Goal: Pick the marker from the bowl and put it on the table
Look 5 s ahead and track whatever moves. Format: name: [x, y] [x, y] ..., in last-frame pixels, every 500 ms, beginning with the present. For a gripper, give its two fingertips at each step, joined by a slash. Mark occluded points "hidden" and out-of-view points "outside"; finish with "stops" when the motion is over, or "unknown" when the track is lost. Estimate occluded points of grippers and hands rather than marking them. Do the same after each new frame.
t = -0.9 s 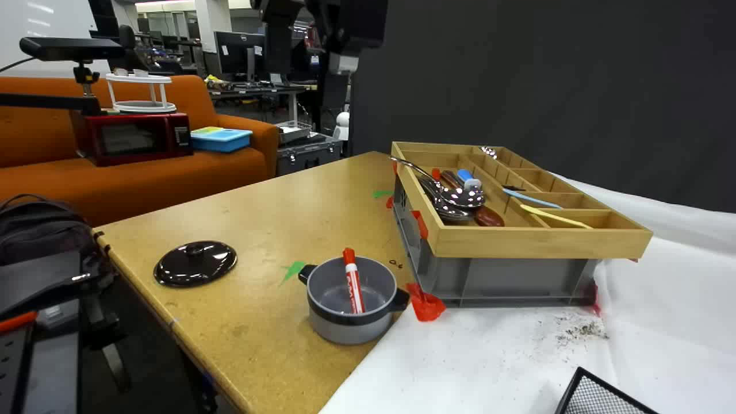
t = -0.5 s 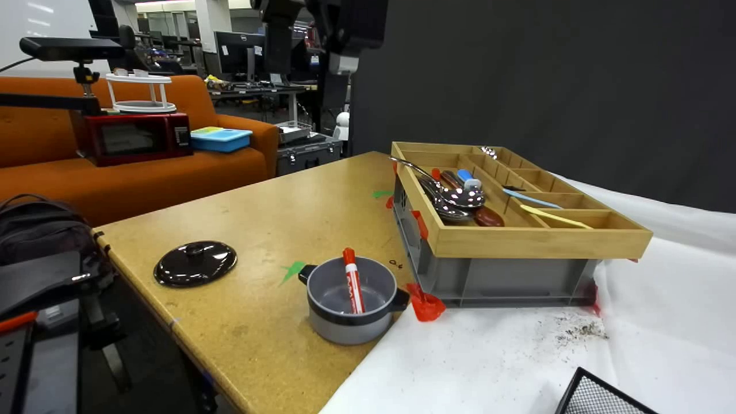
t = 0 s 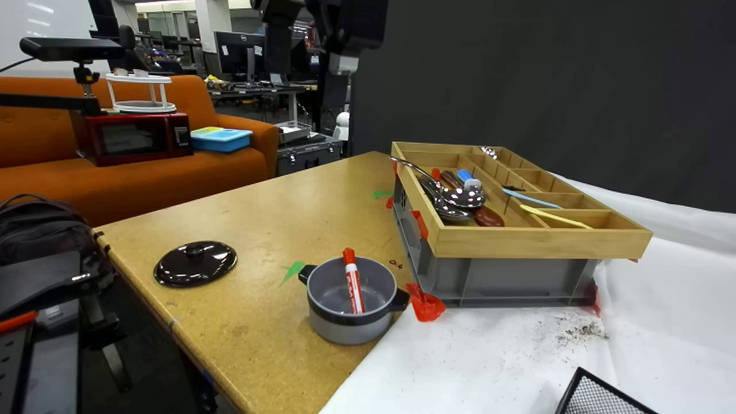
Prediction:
red and white marker: [353, 283] [353, 283] [353, 283] [353, 283] [353, 283] [353, 283] [353, 283] hidden hidden [338, 281] [338, 281]
gripper: [334, 105]/[281, 75] [323, 185]/[304, 139] [325, 259]/[338, 201] [341, 267]/[366, 209] [331, 272]/[368, 219] [323, 303]/[379, 269] [323, 279]/[382, 268] [343, 267]/[400, 272] [348, 273]/[405, 278] [307, 270]/[368, 268] [304, 270]/[364, 266]

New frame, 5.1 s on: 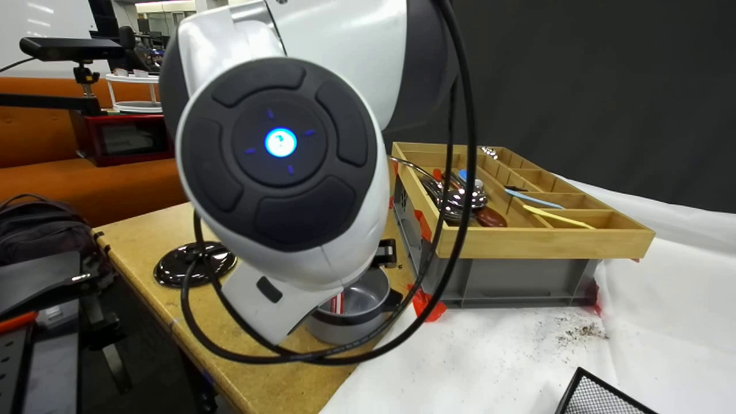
red and white marker: [338, 281] [342, 282] hidden hidden [292, 198] [263, 199] [283, 223] [299, 227] [312, 223] [324, 219] [327, 219]
gripper: [304, 271]/[363, 267] [319, 284]/[349, 283] [335, 281]/[347, 280] [342, 250]/[353, 247] [277, 193]/[287, 190] [239, 192]/[247, 188] [269, 225]/[277, 219] [267, 231]/[294, 213] [277, 237]/[310, 213] [292, 238]/[326, 211] [287, 224]/[330, 190]

